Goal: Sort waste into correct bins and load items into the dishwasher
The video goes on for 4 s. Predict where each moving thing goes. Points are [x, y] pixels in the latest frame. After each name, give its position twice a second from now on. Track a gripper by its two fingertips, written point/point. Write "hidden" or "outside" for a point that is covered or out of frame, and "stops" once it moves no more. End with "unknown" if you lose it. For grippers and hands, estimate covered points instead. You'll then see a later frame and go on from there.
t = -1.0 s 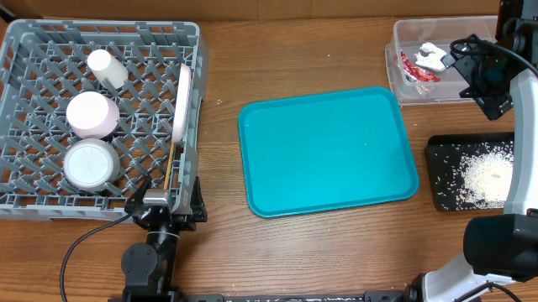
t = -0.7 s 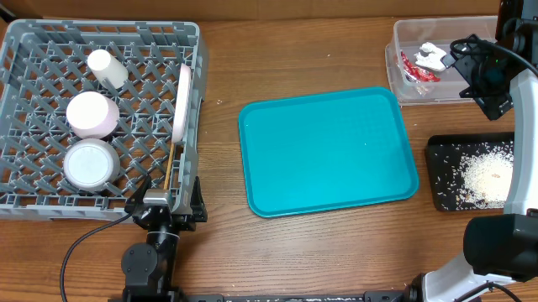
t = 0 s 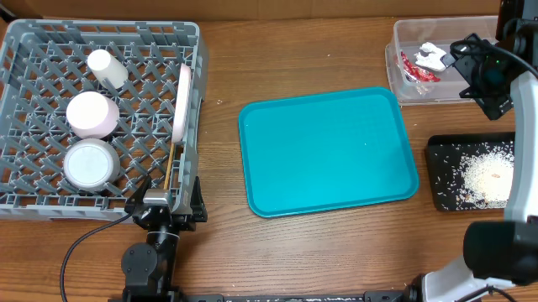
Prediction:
robot's right gripper: [450, 65]/[483, 102] [507, 54]/outside [434, 124]/[465, 141] [398, 160]/[429, 160] [392, 169]/[431, 168] [395, 169]/[439, 169] stops

